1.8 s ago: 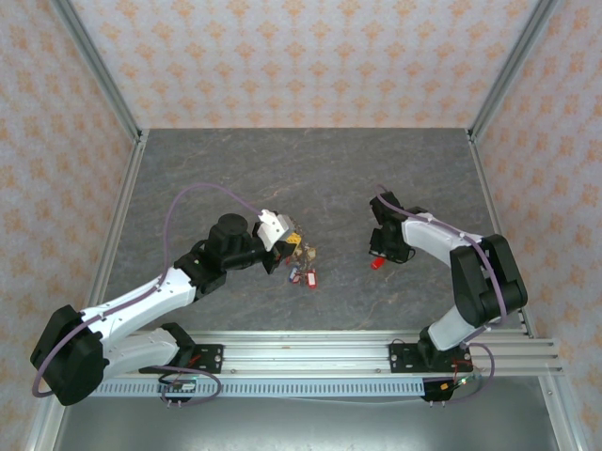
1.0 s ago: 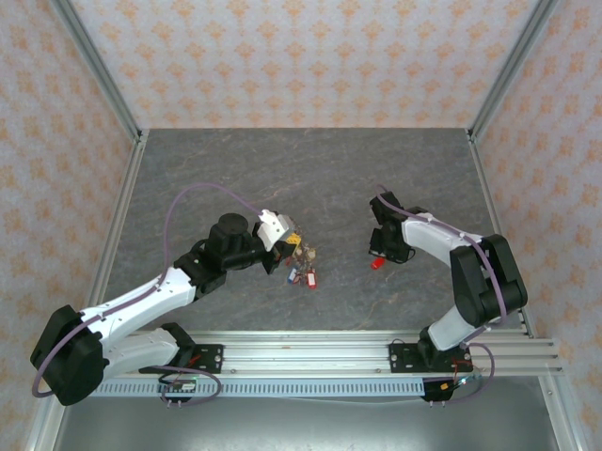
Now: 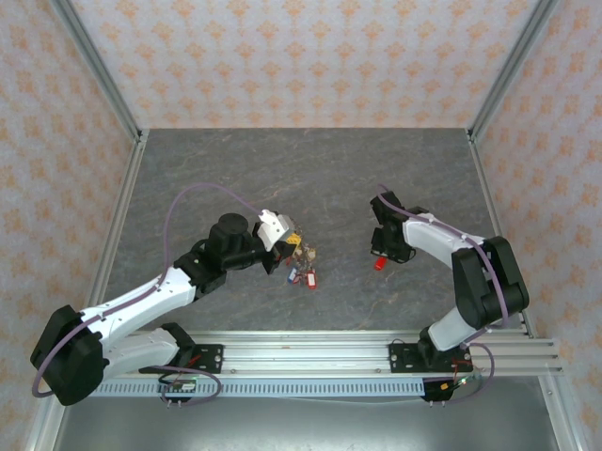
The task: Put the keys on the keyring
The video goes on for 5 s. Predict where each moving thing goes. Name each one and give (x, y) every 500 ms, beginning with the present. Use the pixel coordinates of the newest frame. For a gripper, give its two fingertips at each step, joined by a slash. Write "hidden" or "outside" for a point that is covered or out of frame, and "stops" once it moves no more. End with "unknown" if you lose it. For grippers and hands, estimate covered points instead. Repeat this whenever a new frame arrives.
large keyring with bunch of tagged keys: (301, 252) (301, 252) (301, 252) (307, 255) (313, 258) stops
key with red tag: (381, 261) (375, 255) (370, 248) (356, 250) (341, 252) (331, 253) (327, 254) (323, 253) stops
robot's left gripper: (300, 240)/(300, 240) (300, 240)/(300, 240) (300, 240)/(300, 240) (309, 241)/(309, 241) (316, 247)/(316, 247) stops
robot's right gripper: (384, 253)/(388, 254) (385, 254)/(387, 254) (376, 239)/(376, 239) (357, 225)/(357, 225) (335, 241)/(335, 241) (329, 247)/(329, 247) (325, 247)/(325, 247) (320, 246)/(320, 246) stops

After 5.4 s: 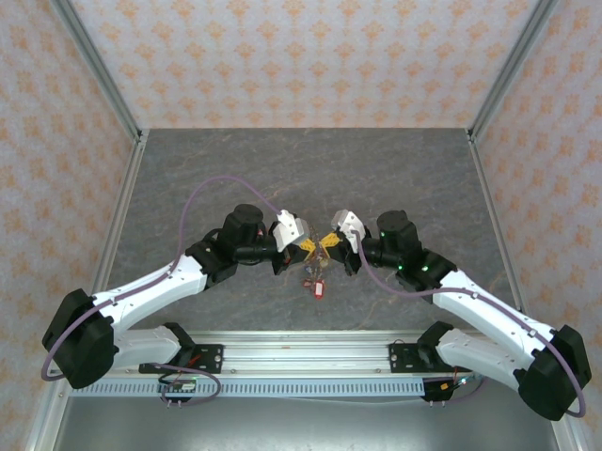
large keyring with bunch of tagged keys: (315, 258) (315, 259) (315, 260) (315, 263) (315, 265) (315, 266) (315, 267) stops
robot's left gripper: (315, 248)/(315, 248) (315, 248)/(315, 248) (314, 253)/(314, 253) (315, 255)/(315, 255) stops
robot's right gripper: (323, 242)/(323, 242) (324, 243)/(327, 239) (328, 249)/(331, 243) (320, 255)/(322, 250) (319, 255)/(320, 253) (320, 254)/(320, 254) (321, 257)/(321, 257) (321, 257)/(321, 257) (324, 262)/(325, 260) (328, 262)/(328, 262) (326, 264)/(328, 257)

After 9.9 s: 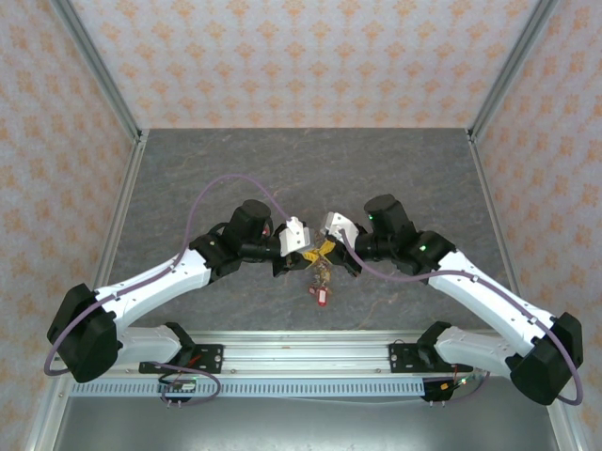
robot's right gripper: (322, 252)/(322, 252) (323, 252)/(323, 252) (323, 255)/(324, 251) (321, 255)/(322, 252) (322, 254)/(322, 254) (322, 253)/(322, 253) (323, 255)/(324, 252) (321, 254)/(321, 253) (321, 255)/(321, 255) (321, 258)/(322, 255) (328, 263)/(329, 258)

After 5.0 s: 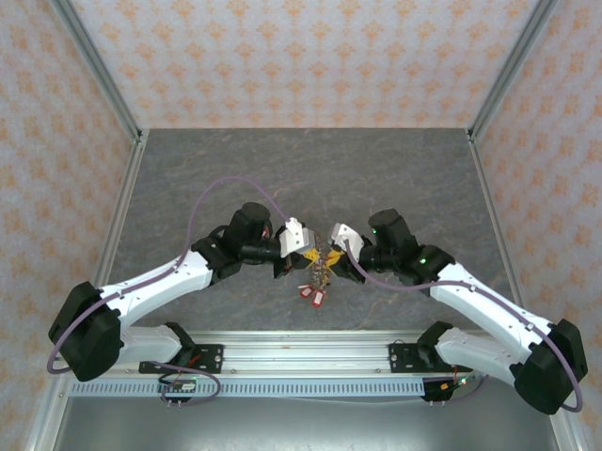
robot's right gripper: (328, 263)/(329, 258) (329, 258)/(332, 250) (327, 254)/(327, 254) (327, 258)/(329, 254) (325, 256)/(328, 248) (323, 254)/(324, 251) stops

